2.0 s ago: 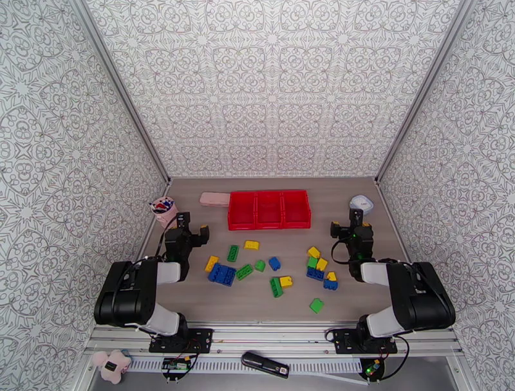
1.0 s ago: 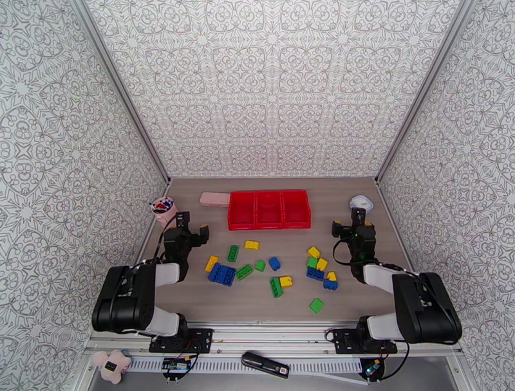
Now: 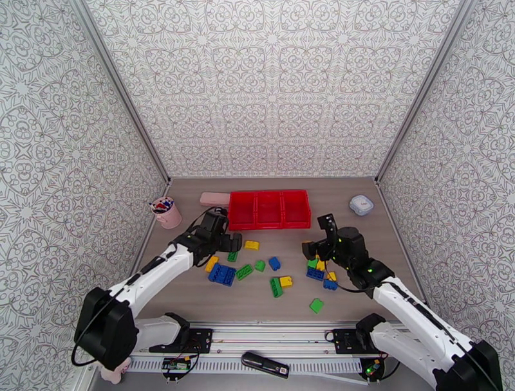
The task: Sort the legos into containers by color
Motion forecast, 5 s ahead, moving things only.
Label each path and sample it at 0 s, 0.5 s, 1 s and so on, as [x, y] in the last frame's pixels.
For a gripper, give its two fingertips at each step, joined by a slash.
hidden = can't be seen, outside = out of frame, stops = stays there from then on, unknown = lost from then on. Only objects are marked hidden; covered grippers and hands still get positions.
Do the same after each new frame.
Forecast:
long green lego brick: [233, 253] [233, 253] [233, 251] [234, 245] [238, 233] [243, 217] [245, 213] hidden [245, 213] stops
yellow lego brick: [314, 253] hidden hidden [314, 253] [314, 253] [314, 253] [314, 253] [314, 253] [314, 253] [314, 253] [310, 241]
left gripper: [211, 240]/[238, 240] [219, 248]/[241, 249] [225, 250]/[241, 251] [228, 245]/[240, 246] [232, 231]/[242, 232] [236, 211]/[248, 211] [231, 210]/[254, 212] [240, 222]/[266, 234] [251, 239]/[273, 256] stops
right gripper: [306, 244]/[336, 241] [299, 249]/[328, 245] [295, 249]/[323, 245] [289, 245]/[317, 239] [283, 240]/[311, 234] [277, 234]/[305, 228] [286, 237]/[314, 232] [302, 248]/[326, 245] [307, 251]/[324, 246] [308, 252]/[320, 248] [304, 241]/[315, 237]

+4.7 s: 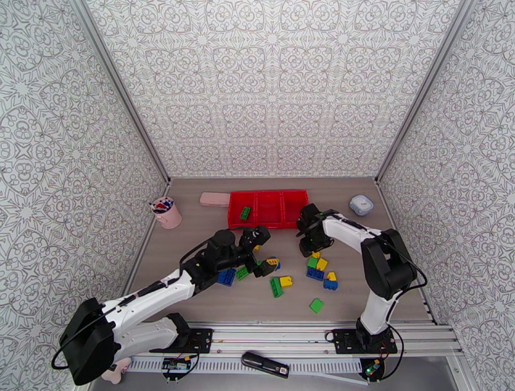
yellow lego brick: [315, 253] [307, 233] [299, 214] [295, 207] [293, 206] hidden [293, 206] [293, 206] [293, 206] [293, 206] hidden
left gripper: [255, 243]/[276, 261] [253, 239]/[275, 256] [252, 235]/[275, 252] [249, 233]/[273, 249] [246, 232]/[271, 247] [229, 236]/[253, 250] [224, 244]/[247, 259] [223, 248]/[245, 264] [224, 249]/[246, 265] [229, 245]/[252, 262] [231, 240]/[255, 255]
right gripper: [308, 253]/[319, 249] [302, 233]/[312, 230] [295, 213]/[305, 211] [293, 205]/[307, 204] [292, 204]/[313, 203] [282, 232]/[307, 226] [270, 257]/[290, 249] [267, 266]/[282, 259] [270, 265]/[279, 261] [268, 247]/[279, 243] [265, 226]/[275, 223]

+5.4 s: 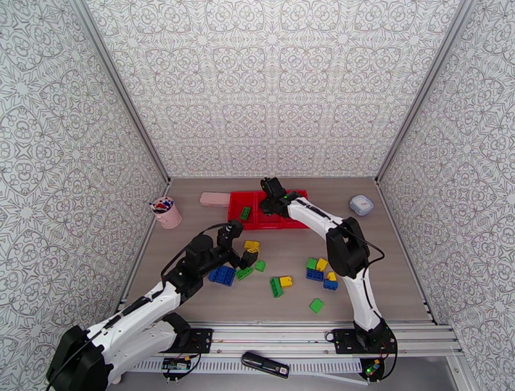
long green lego brick: [245, 272] [245, 272] [245, 272] hidden hidden hidden hidden hidden [244, 205] [249, 211] hidden
left gripper: [232, 236]/[257, 250] [239, 241]/[257, 260] [240, 250]/[252, 268] [240, 258]/[251, 275] [240, 264]/[249, 277] [240, 261]/[247, 268] [234, 237]/[242, 242] [236, 213]/[246, 216] [239, 202]/[249, 204] [229, 202]/[250, 204] [243, 213]/[266, 224]
right gripper: [262, 211]/[273, 209] [265, 215]/[286, 210] [281, 234]/[304, 230] [282, 236]/[305, 231] [282, 237]/[306, 233] [280, 237]/[304, 231] [273, 234]/[298, 227] [267, 232]/[292, 224] [273, 232]/[299, 224] [284, 232]/[311, 228] [302, 241]/[325, 246]

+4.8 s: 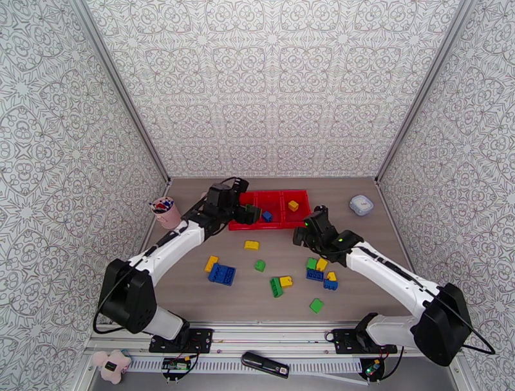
yellow lego brick: [322, 265] [322, 265] [322, 265] [321, 265] [321, 265] hidden hidden [295, 205] [295, 210] [295, 216] [295, 216]
left gripper: [235, 207]/[260, 214] [259, 227]/[279, 244] [262, 230]/[281, 248] [262, 231]/[281, 250] [262, 232]/[280, 251] [258, 230]/[278, 248] [254, 227]/[276, 245] [246, 220]/[270, 234] [234, 221]/[262, 232] [219, 228]/[247, 237] [208, 259]/[225, 245]
right gripper: [297, 237]/[321, 239] [311, 250]/[332, 261] [315, 257]/[332, 267] [316, 261]/[328, 268] [316, 262]/[327, 268] [311, 239]/[321, 244] [304, 212]/[314, 216] [294, 205]/[304, 207] [290, 205]/[307, 206] [288, 214]/[313, 212] [284, 227]/[311, 223]

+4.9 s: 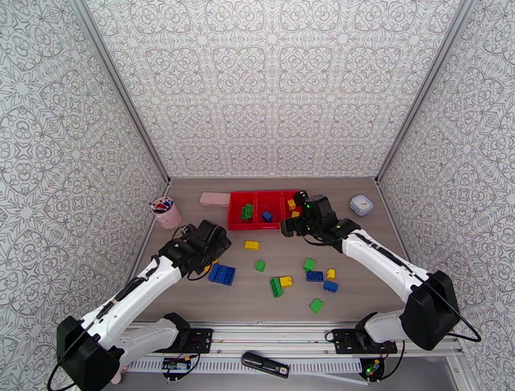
long blue lego brick: [215, 272] [215, 272] [215, 272] [214, 271] [230, 246] [253, 220] [268, 210] [271, 206] [269, 205] stops
left gripper: [208, 253]/[227, 242] [204, 280]/[220, 256] [206, 282]/[220, 260] [208, 276]/[219, 265] [224, 251]/[234, 241] [248, 225]/[258, 215] [263, 214]/[273, 204] [265, 211]/[278, 200] [259, 214]/[280, 204] [253, 221]/[278, 219] [247, 235]/[270, 246]
right gripper: [284, 227]/[311, 222] [285, 230]/[312, 225] [286, 230]/[312, 225] [286, 230]/[312, 225] [287, 228]/[315, 223] [290, 228]/[318, 224] [292, 231]/[320, 227] [294, 233]/[322, 229] [299, 241]/[327, 238] [304, 253]/[331, 250] [302, 261]/[322, 259]

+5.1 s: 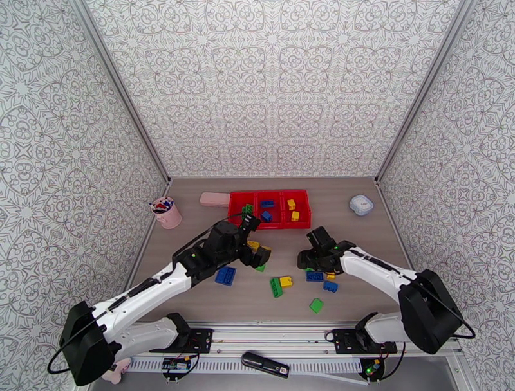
small green lego brick: [309, 265] [308, 265] [305, 262] hidden [254, 208] [245, 204] [241, 205] [239, 207] stops
left gripper: [245, 237]/[268, 252] [248, 240]/[270, 256] [249, 243]/[270, 259] [244, 242]/[266, 258] [237, 241]/[260, 256] [232, 240]/[257, 253] [221, 245]/[246, 254] [208, 252]/[232, 256] [199, 259]/[222, 259] [203, 262]/[221, 262] [205, 262]/[220, 263]
right gripper: [301, 263]/[320, 261] [302, 264]/[316, 262] [300, 260]/[312, 259] [285, 241]/[296, 239] [257, 213]/[267, 211] [241, 204]/[251, 203] [246, 210]/[260, 208] [254, 219]/[274, 216] [261, 226]/[286, 223] stops

